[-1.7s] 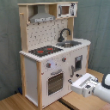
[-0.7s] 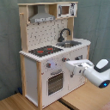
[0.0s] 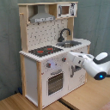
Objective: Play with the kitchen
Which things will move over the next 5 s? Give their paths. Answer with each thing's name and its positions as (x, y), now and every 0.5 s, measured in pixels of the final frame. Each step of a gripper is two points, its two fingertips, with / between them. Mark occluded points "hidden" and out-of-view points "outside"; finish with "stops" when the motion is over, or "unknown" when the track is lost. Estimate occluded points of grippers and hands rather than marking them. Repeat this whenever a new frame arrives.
gripper: (71, 51)/(80, 52) (75, 45)/(84, 48) (77, 38)/(86, 42) (78, 29)/(86, 35) (77, 24)/(83, 31) (74, 22)/(80, 31) (72, 21)/(76, 30) (70, 20)/(73, 30) (67, 20)/(70, 30) (64, 23)/(66, 32) (61, 27)/(62, 35)

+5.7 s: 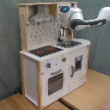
small steel pot: (67, 46) (67, 46) (67, 46) (67, 46) (67, 46) (67, 46) (67, 46) (67, 46) (67, 43) (66, 38) (63, 34)
gripper: (63, 30)/(62, 37) (65, 34)/(64, 40) (67, 38)/(65, 43) (68, 40)/(66, 45) (68, 42)/(66, 46) (68, 44)/(67, 48) (68, 46)/(67, 50) (68, 47)/(67, 49) (66, 45)/(66, 45) (66, 40)/(66, 40) (64, 37)/(64, 37)

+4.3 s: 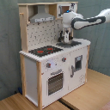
small steel pot: (66, 40) (64, 36) (60, 36) (56, 39) (53, 41) (50, 42) (48, 43) (45, 43) (43, 43) (42, 45) (40, 46)
gripper: (66, 42)/(66, 42) (65, 37)/(65, 37) (61, 38)/(61, 38) (59, 41)/(59, 41) (56, 43)/(56, 43) (53, 45)/(53, 45) (51, 45)/(51, 45) (48, 46)/(48, 46) (46, 46)/(46, 46) (46, 48)/(46, 48) (44, 49)/(44, 49)

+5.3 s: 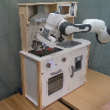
small steel pot: (38, 46) (37, 46) (38, 47) (40, 48) stops
gripper: (43, 48)/(43, 48) (41, 48)/(41, 48) (43, 49)/(43, 49) (42, 49)/(45, 51) (42, 46)/(48, 51) (45, 41)/(52, 46) (46, 40)/(53, 45) (48, 38)/(55, 44) (50, 36)/(58, 42) (53, 36)/(61, 42) (55, 38)/(63, 44)

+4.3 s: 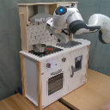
gripper: (52, 35)/(60, 41) (54, 37)/(62, 43) (55, 38)/(64, 45) (56, 39)/(65, 46) (58, 43)/(67, 48) (60, 49)/(70, 52) (61, 55)/(71, 56) (62, 62)/(71, 61) (62, 67)/(71, 64) (61, 70)/(70, 66) (58, 69)/(66, 65)

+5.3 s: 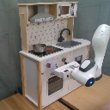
gripper: (57, 67)/(64, 63) (55, 67)/(62, 64) (52, 65)/(59, 63) (50, 66)/(57, 63) (47, 67)/(54, 64) (47, 66)/(51, 64) (49, 66)/(49, 66) stops

